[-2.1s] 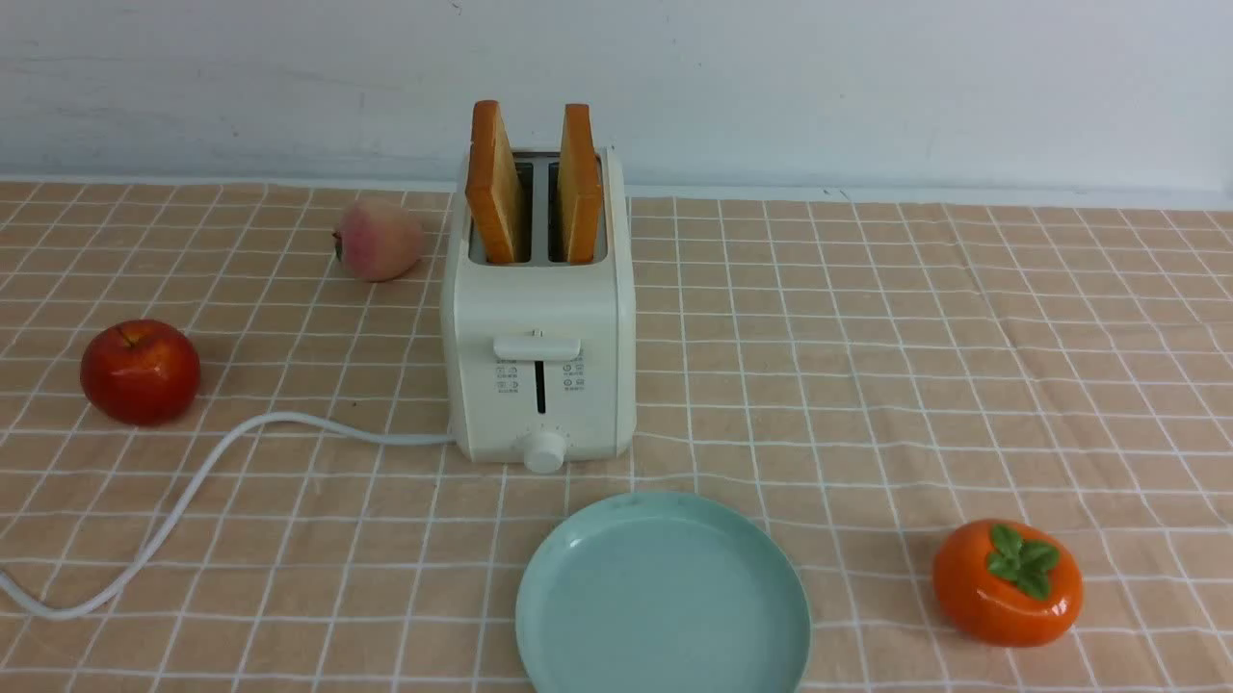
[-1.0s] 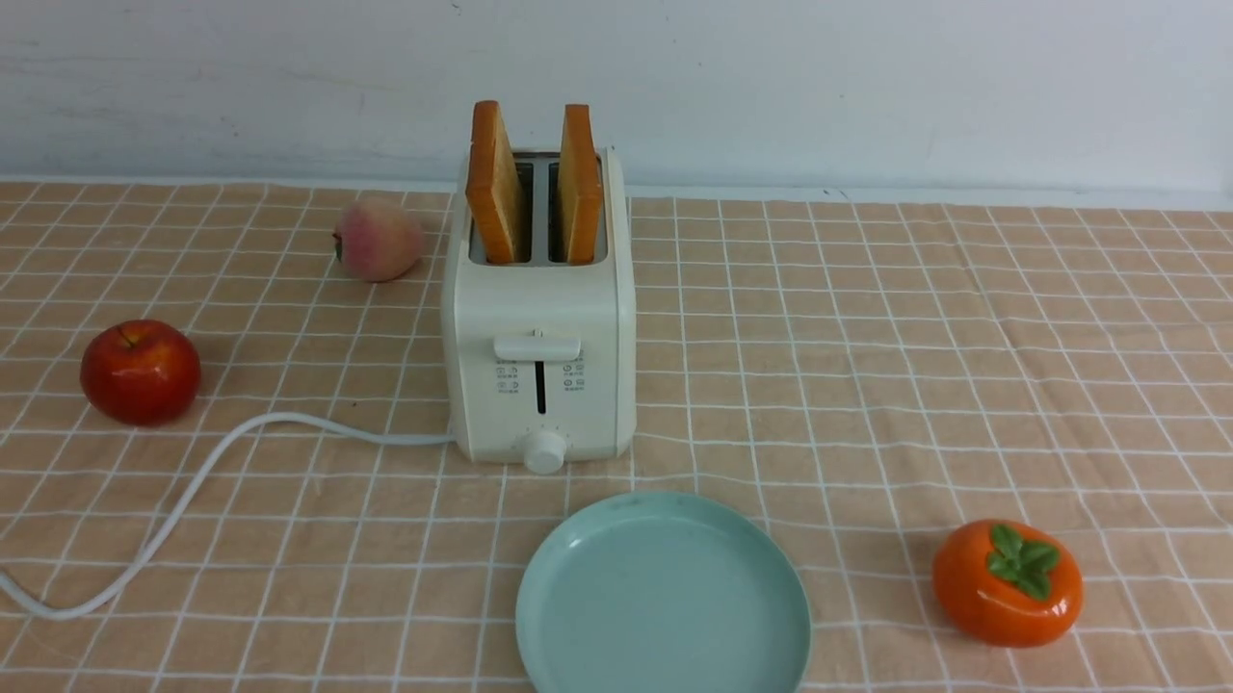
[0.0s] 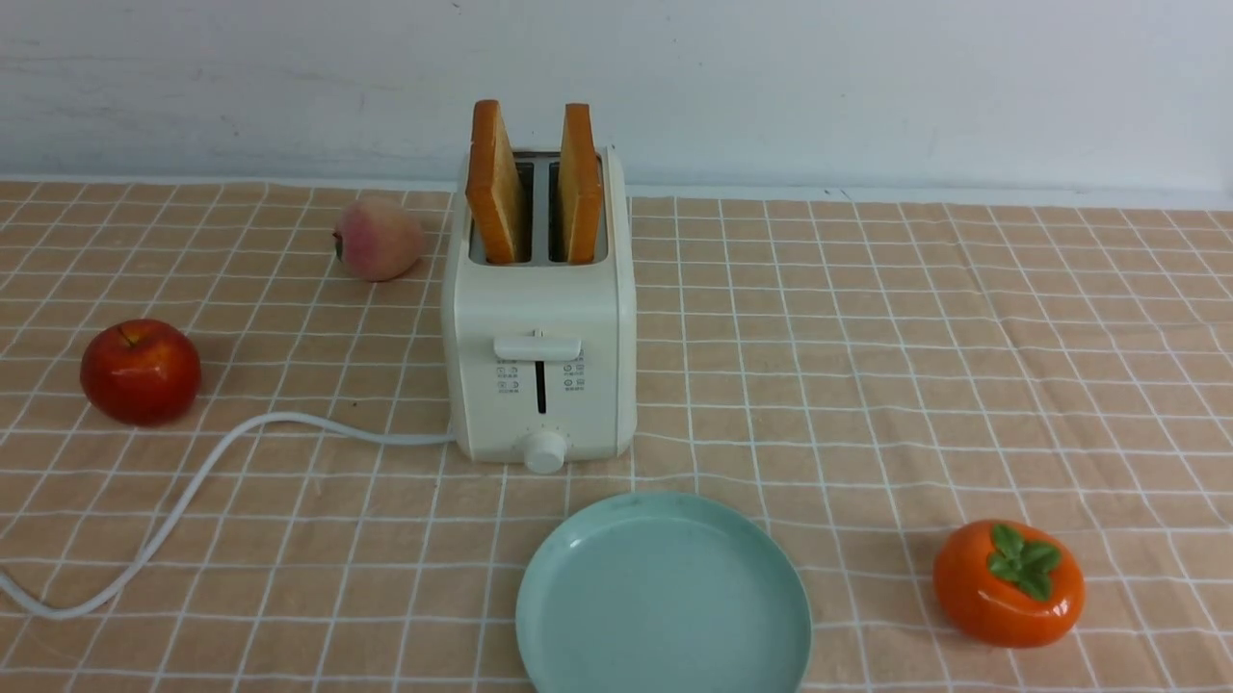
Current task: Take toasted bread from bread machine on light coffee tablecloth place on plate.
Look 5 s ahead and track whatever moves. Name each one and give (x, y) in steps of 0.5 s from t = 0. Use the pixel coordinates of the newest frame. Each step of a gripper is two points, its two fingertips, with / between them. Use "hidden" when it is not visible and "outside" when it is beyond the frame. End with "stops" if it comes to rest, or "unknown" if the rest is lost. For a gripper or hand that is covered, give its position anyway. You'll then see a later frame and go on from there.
toasted bread slice: (580, 191) (580, 191) (580, 191) (580, 191) (580, 190) (615, 152) (748, 84) (680, 486) (650, 581) (644, 597) (657, 606)
robot's left gripper: outside outside outside (75, 454)/(133, 430) (83, 474)/(140, 449) (101, 475)/(157, 449) (108, 459)/(163, 433) (121, 460)/(175, 435) (125, 471)/(179, 445) (153, 403)/(203, 373) (384, 133)/(443, 104)
robot's right gripper: outside outside outside (775, 270)/(816, 268) (549, 154)/(620, 149) (579, 164)/(593, 163) outside (717, 465)/(735, 464) (625, 567)/(650, 567) (715, 533)/(802, 490) (975, 477)/(1045, 451)

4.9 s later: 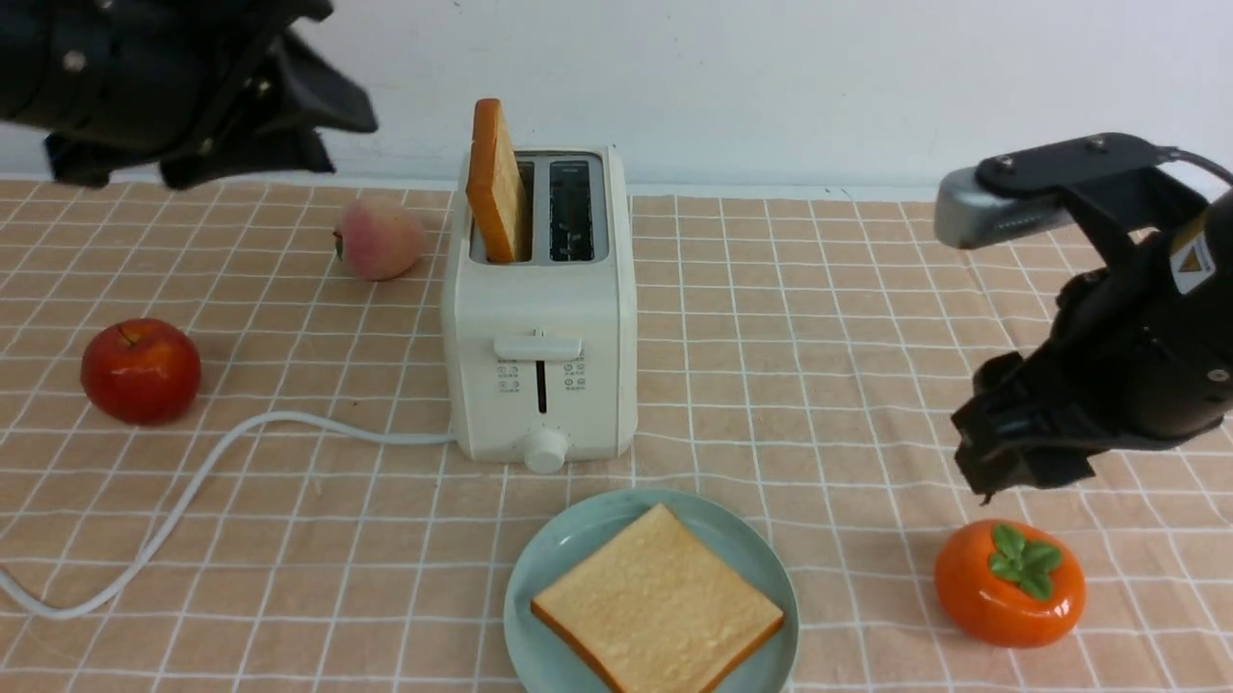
toasted bread slice: (495, 189) (495, 189) (478, 146) (600, 332) (626, 511) (607, 586) (600, 593) (594, 600) stops
robot's left gripper: (334, 149)/(380, 117) (446, 157)/(509, 144) (463, 101)/(480, 98) (474, 27)/(497, 19) (604, 508)/(617, 501) (572, 580)/(637, 546) (389, 386)/(451, 369) (195, 436)/(195, 436) outside outside outside
robot's right gripper: (961, 477)/(1040, 445) (979, 475)/(1044, 453) (991, 492)/(1056, 469) (1001, 491)/(1065, 468) (1007, 513)/(1073, 490) (1008, 514)/(1073, 491) (1033, 499)/(1100, 476) (1129, 379)/(1188, 367) outside outside outside

